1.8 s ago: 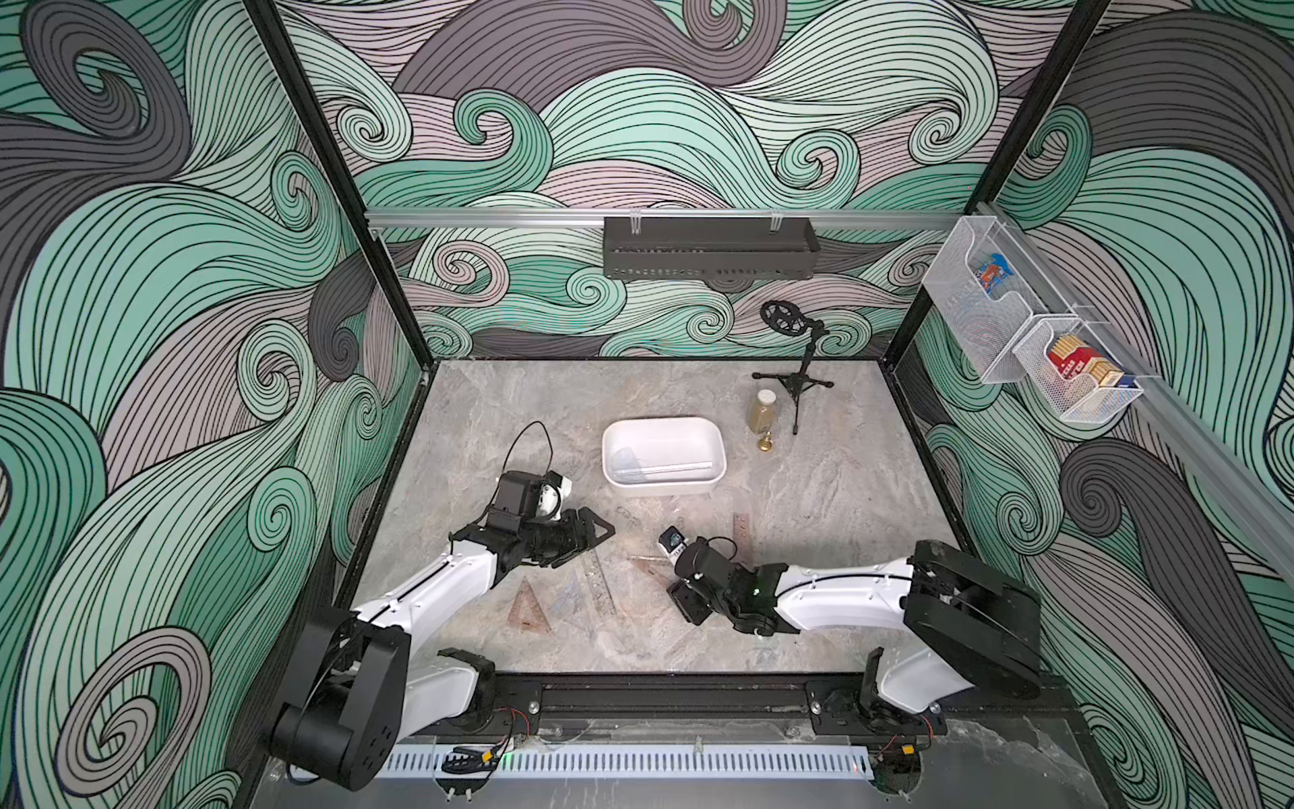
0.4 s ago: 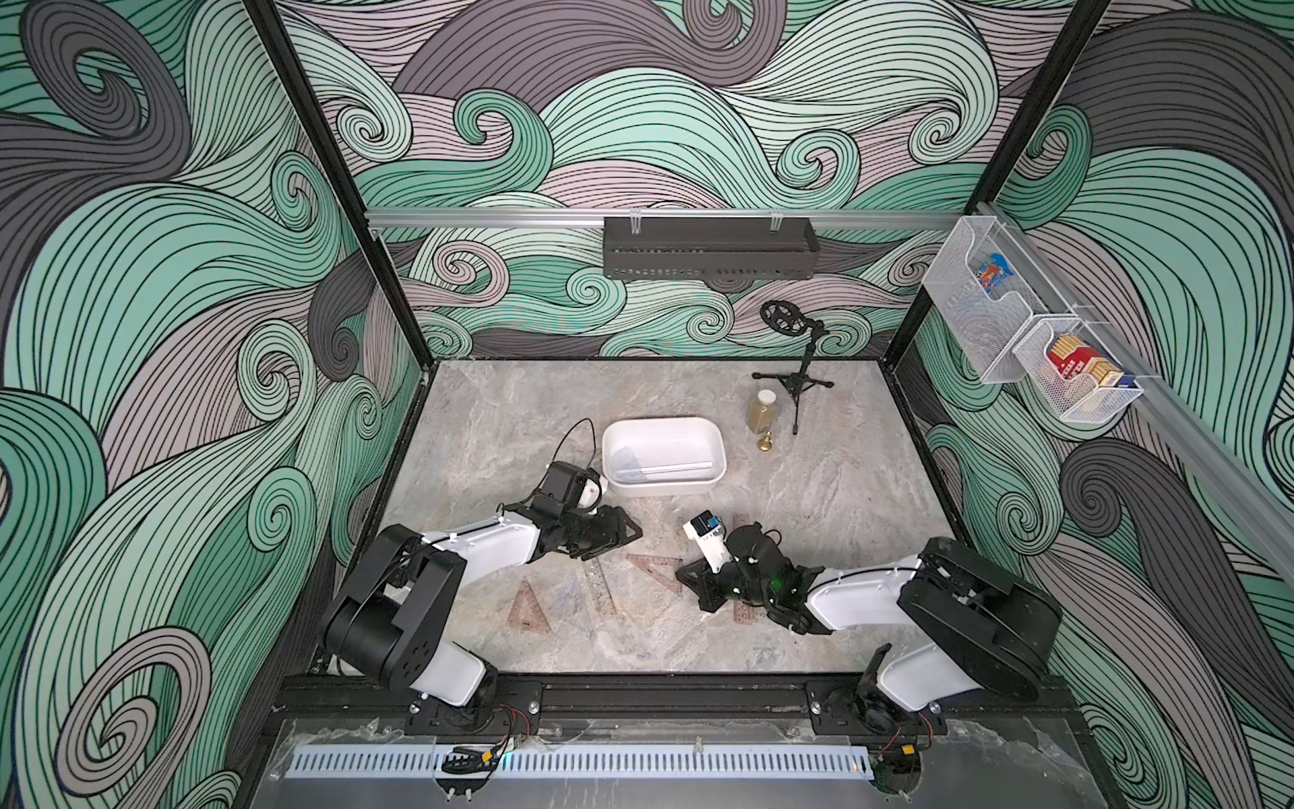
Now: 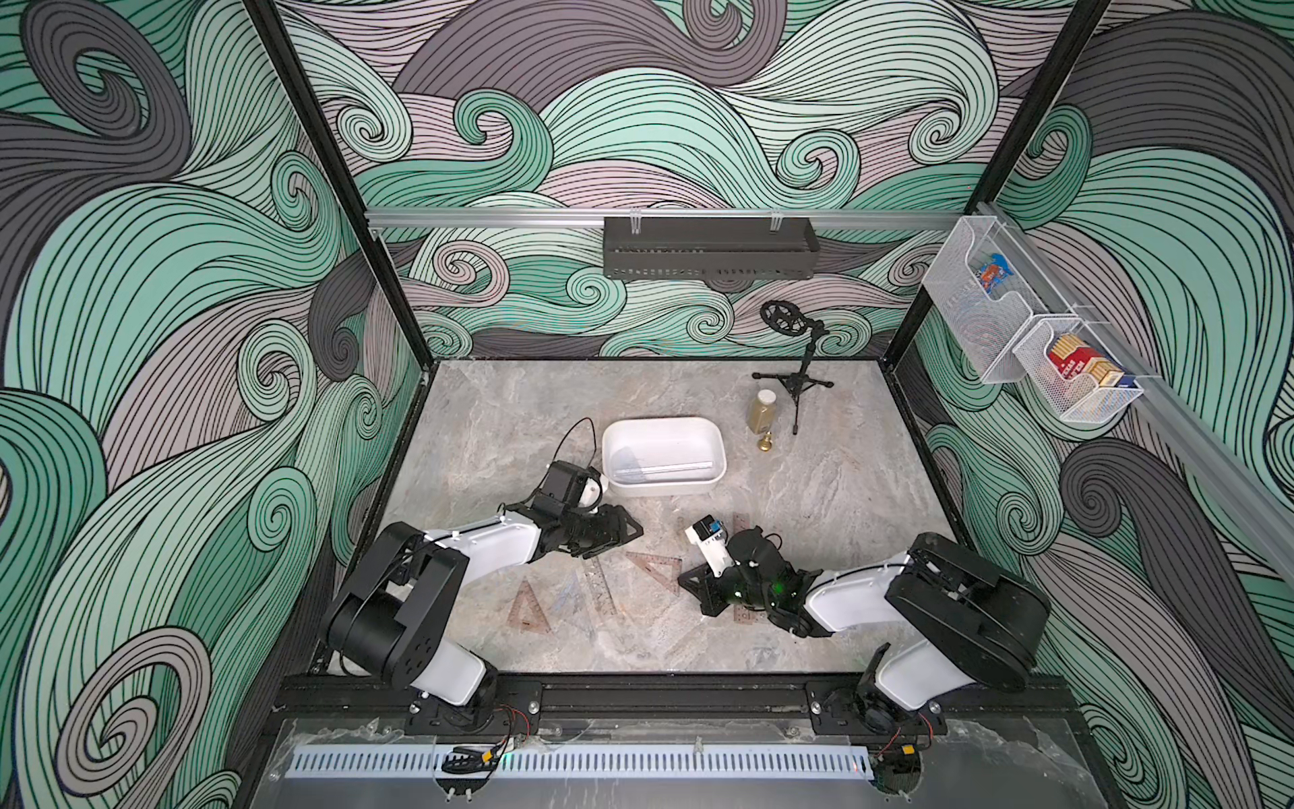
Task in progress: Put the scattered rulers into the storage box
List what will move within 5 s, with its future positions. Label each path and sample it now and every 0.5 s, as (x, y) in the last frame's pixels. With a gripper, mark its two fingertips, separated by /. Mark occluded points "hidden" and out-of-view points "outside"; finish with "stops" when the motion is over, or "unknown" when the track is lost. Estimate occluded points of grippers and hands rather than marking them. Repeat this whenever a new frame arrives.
pink triangle ruler: (657, 570) (657, 569) (657, 565) (657, 564) (657, 564) (657, 564) (667, 546) (674, 516) (670, 497) (663, 477) (656, 462)
robot's left gripper: (619, 542)/(642, 532) (617, 539)/(641, 529) (616, 539)/(641, 529) (617, 538)/(642, 528) (621, 546)/(641, 537) (630, 546)/(637, 543) (640, 538)/(642, 537) (647, 494)/(648, 493) (648, 490)/(649, 489) (639, 493)/(647, 481) (611, 479)/(626, 469)
robot's right gripper: (680, 580)/(681, 580) (675, 571)/(677, 571) (677, 576)/(678, 575) (675, 575)/(676, 575) (675, 575)/(676, 574) (675, 575)/(676, 575) (685, 555)/(691, 551) (696, 502)/(704, 507) (694, 495)/(694, 497) (684, 475)/(685, 476) (671, 442)/(672, 442)

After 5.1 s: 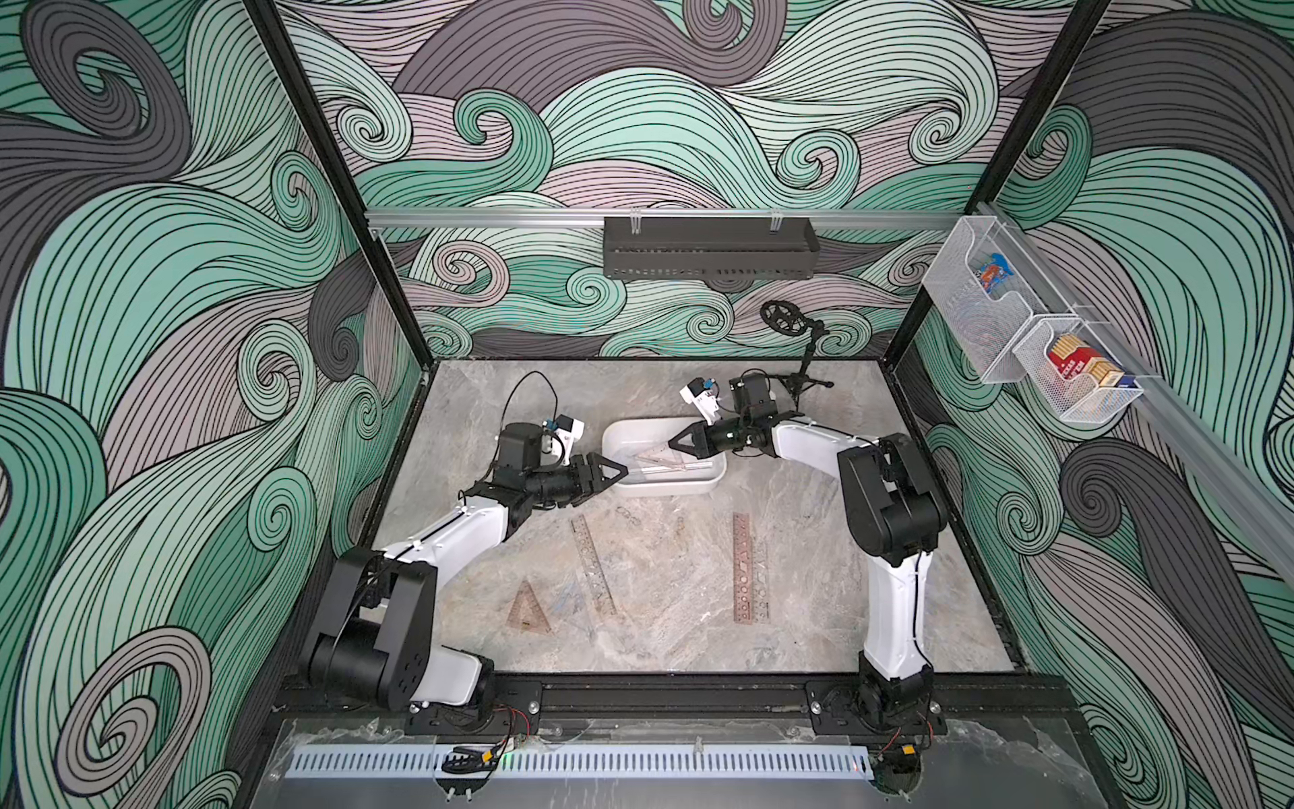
clear straight ruler: (594, 564) (594, 564) (594, 564) (594, 564) (594, 564) (594, 564) (599, 564) (607, 564) (616, 563) (622, 562) (629, 562)
robot's left gripper: (610, 481)/(626, 471) (609, 487)/(625, 477) (606, 487)/(624, 476) (582, 534)/(606, 519) (586, 561)/(613, 546) (580, 562)/(608, 547) (586, 559)/(612, 546) (597, 564)/(618, 554) (607, 562)/(628, 553) (609, 558)/(629, 550) (618, 564)/(637, 557)
robot's right gripper: (671, 443)/(672, 443) (669, 456)/(671, 456) (670, 448)/(678, 445) (654, 469)/(663, 462) (649, 524)/(658, 518) (647, 521)/(655, 516) (651, 526)/(659, 521) (656, 541)/(663, 536) (658, 547)/(665, 543) (660, 561)/(667, 557) (661, 558)/(665, 556)

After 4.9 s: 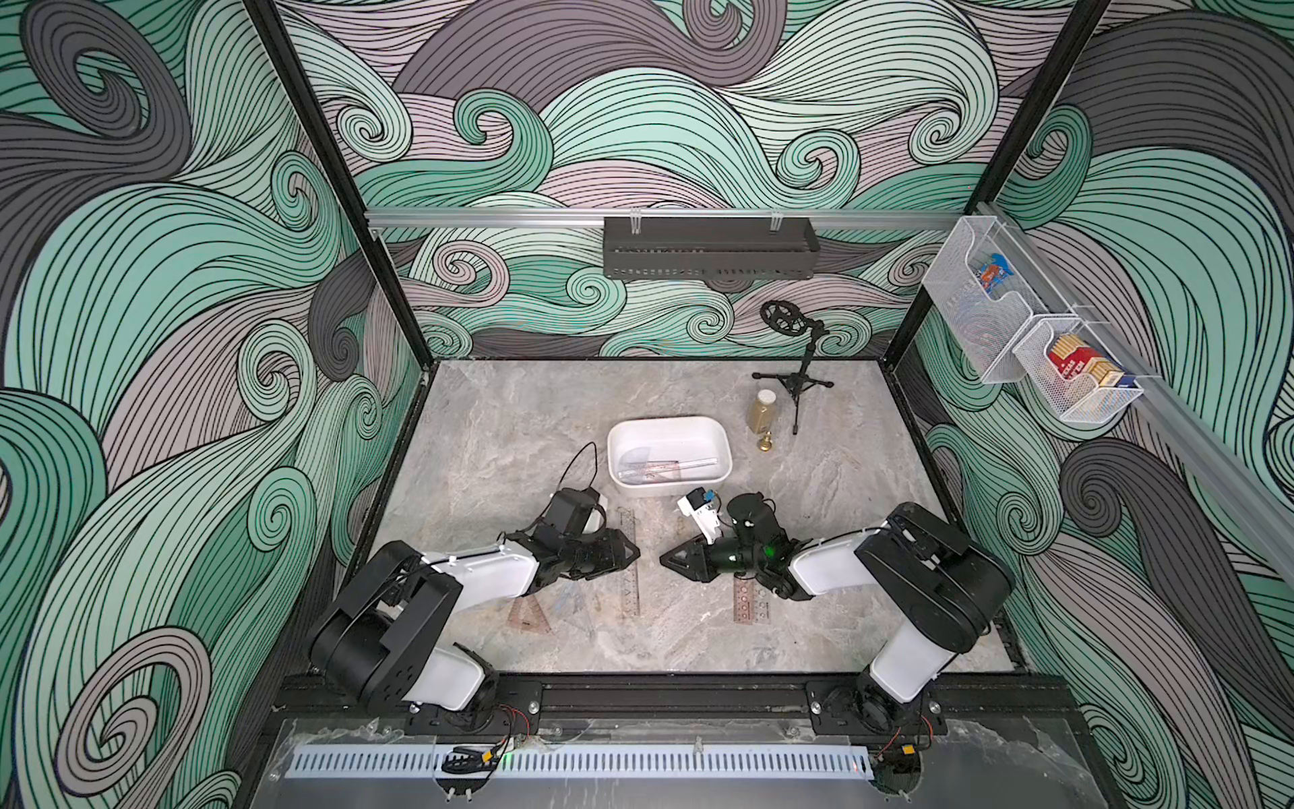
clear straight ruler: (629, 562) (629, 562) (629, 562) (629, 562) (629, 560) (630, 560) (635, 562) (637, 562) (644, 561) (654, 550) (660, 535)
robot's left gripper: (619, 561)/(639, 554) (604, 559)/(621, 552) (604, 561)/(620, 554) (611, 559)/(627, 551) (620, 558)/(633, 551) (624, 558)/(632, 554) (629, 559)/(633, 557) (632, 558)/(634, 557) (636, 556)/(637, 555) (650, 542)/(651, 542) (654, 540)/(654, 540)
robot's right gripper: (661, 561)/(667, 557) (637, 544)/(638, 543) (632, 549)/(633, 548) (633, 550)/(633, 549) (632, 549)/(633, 549) (632, 549)/(633, 549) (636, 548)/(636, 548) (645, 550)/(646, 550) (664, 515)/(669, 512) (663, 501)/(669, 497) (664, 489)/(665, 488)

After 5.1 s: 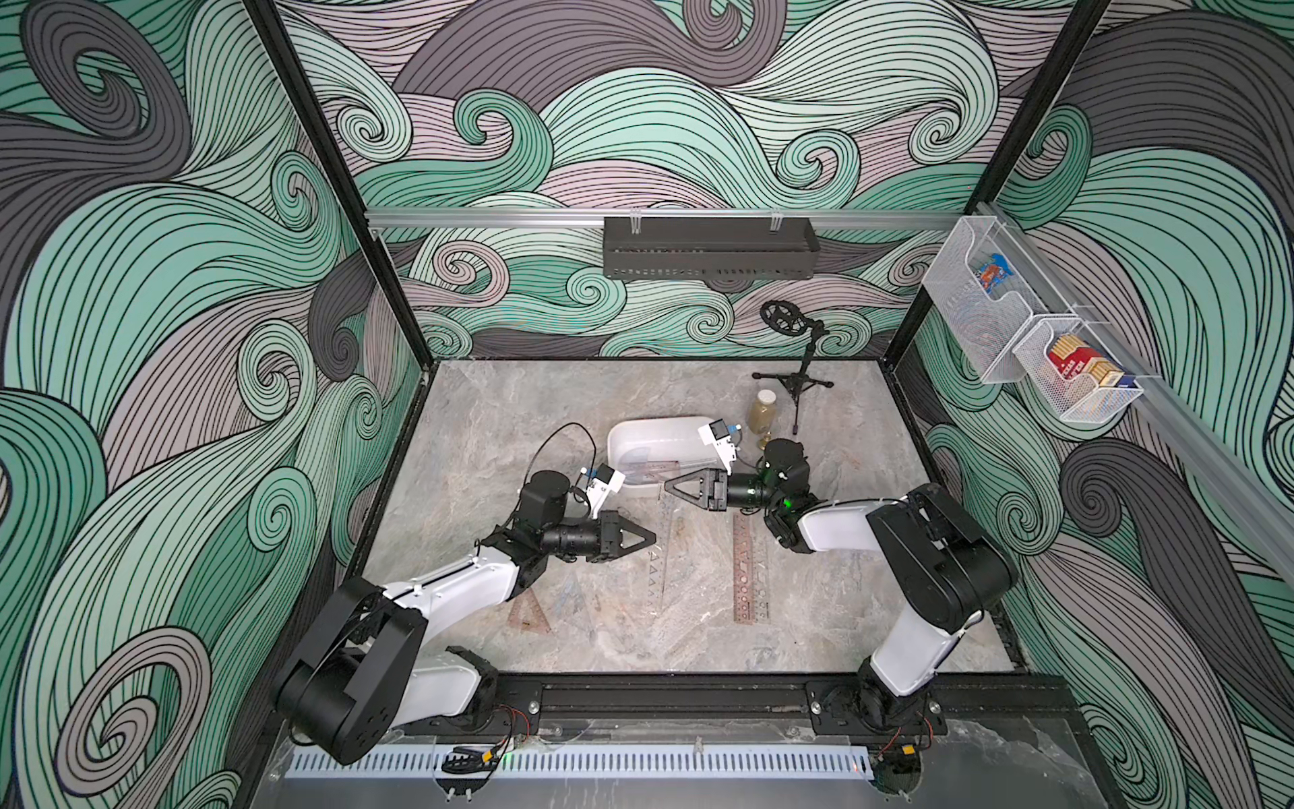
clear straight ruler: (661, 532) (663, 516) (683, 429) (660, 441) (657, 451) (664, 458) stops
robot's left gripper: (654, 540)/(655, 540) (647, 530)/(658, 525) (607, 492)/(630, 486) (590, 497)/(616, 491) (587, 504)/(614, 496) (589, 505)/(615, 497) (593, 506)/(618, 499) (629, 527)/(655, 524) (629, 542)/(656, 538) stops
robot's right gripper: (665, 486)/(666, 485) (674, 469)/(674, 469) (725, 384)/(726, 384) (693, 401)/(695, 401) (683, 417)/(684, 418) (689, 419)/(701, 423) (686, 421)/(704, 423) (706, 493)/(723, 491) (729, 550)/(747, 549) (726, 559)/(743, 558) (721, 561)/(738, 560)

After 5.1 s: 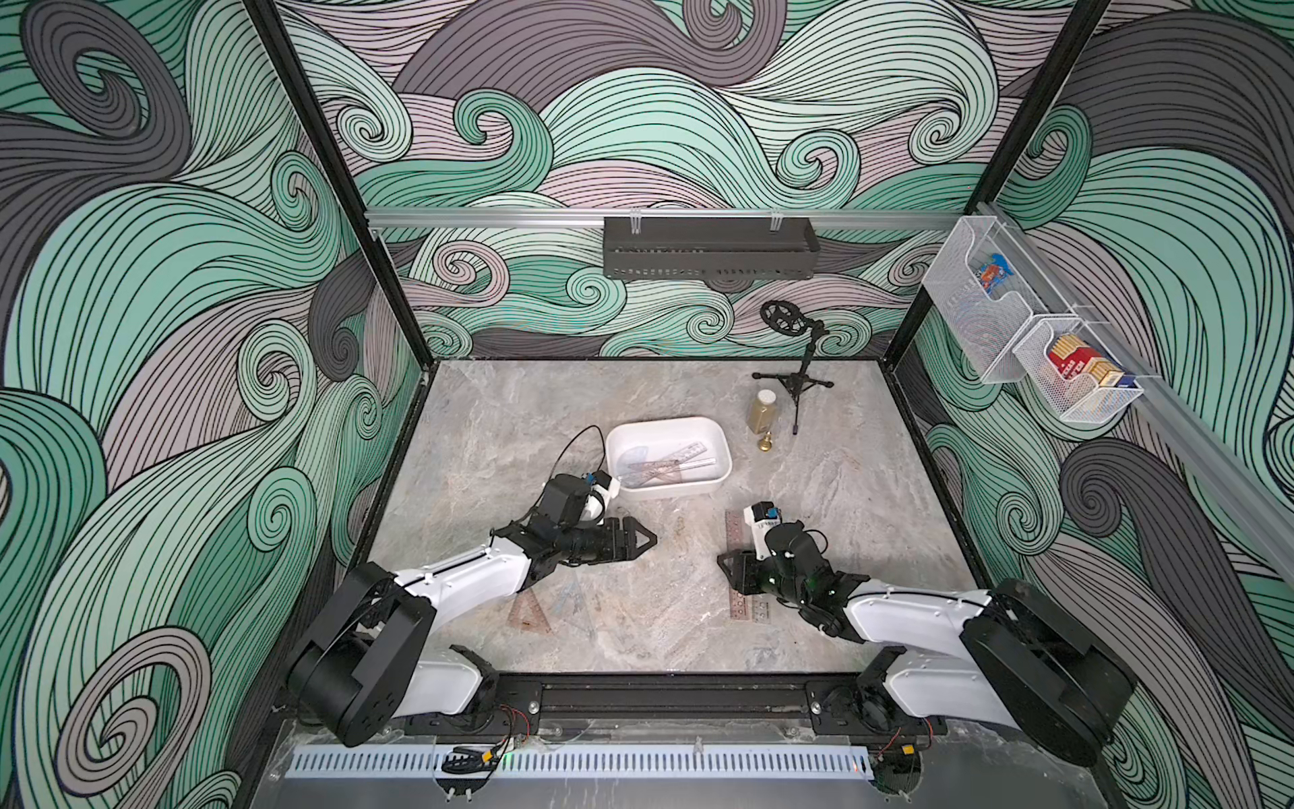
pink stencil ruler: (736, 564) (698, 564) (689, 566) (681, 566) stops
robot's left gripper: (627, 545)/(655, 540) (620, 551)/(648, 546) (619, 552)/(647, 546) (622, 553)/(648, 547) (633, 555)/(647, 551) (669, 567)/(675, 566) (670, 566)/(675, 566) (668, 568)/(672, 567) (667, 566)/(670, 566) stops
robot's right gripper: (718, 561)/(735, 560) (680, 565)/(695, 561) (679, 561)/(695, 556) (683, 587)/(699, 582) (669, 579)/(682, 574) (691, 553)/(701, 551) (688, 554)/(697, 553) (686, 556)/(695, 555) stops

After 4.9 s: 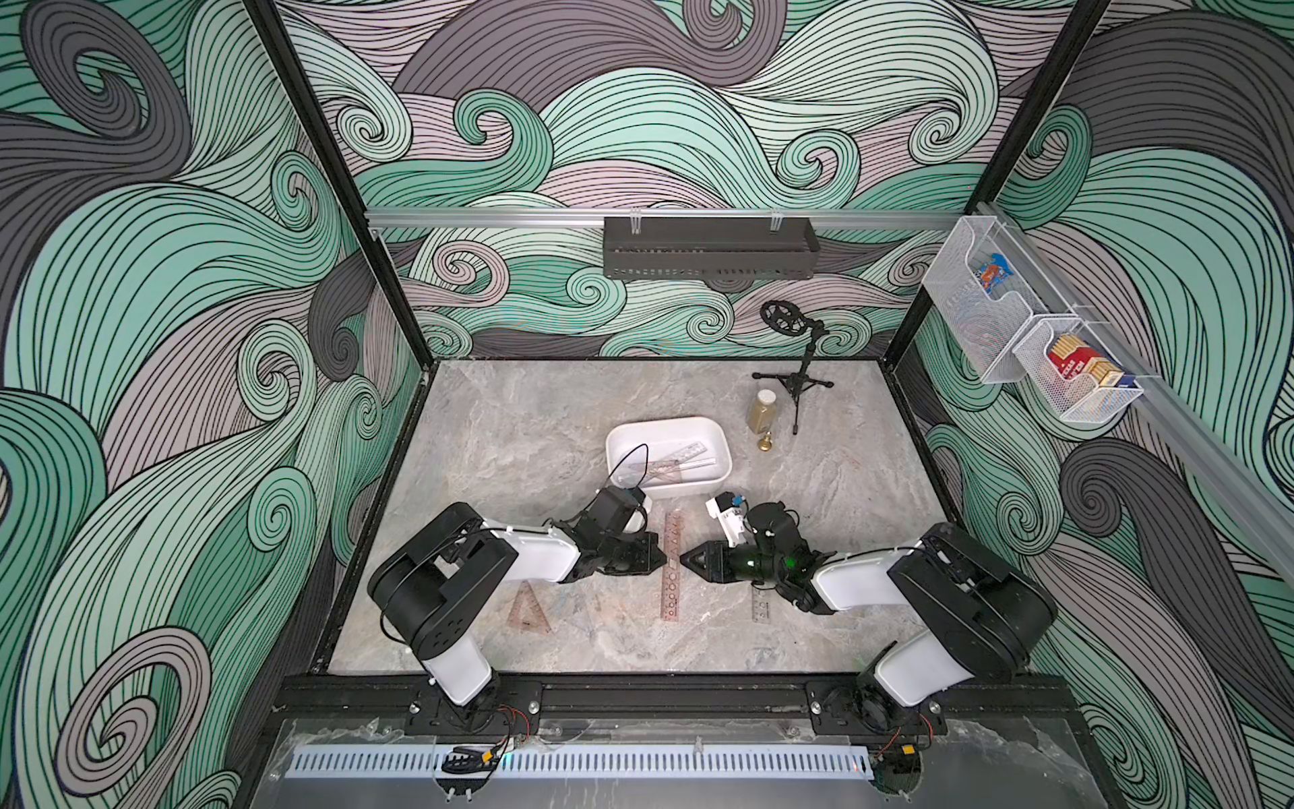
pink stencil ruler: (671, 564) (671, 564) (671, 564) (671, 564) (671, 564) (671, 562) (672, 553) (673, 518) (679, 475) stops
robot's left gripper: (662, 560)/(664, 560) (660, 565)/(664, 565) (667, 563)/(676, 563) (667, 570)/(672, 569) (666, 569)/(669, 569) (668, 568)/(670, 568) (666, 567)/(668, 567) (658, 533)/(677, 531) (678, 544)/(682, 542) (676, 533)/(685, 532) (683, 526)/(685, 525)
robot's right gripper: (681, 560)/(690, 559) (679, 562)/(688, 562) (679, 560)/(688, 560) (679, 559)/(688, 559) (678, 560)/(687, 561) (671, 559)/(678, 561) (673, 563)/(674, 564) (674, 522)/(675, 522) (683, 475)/(684, 475) stops

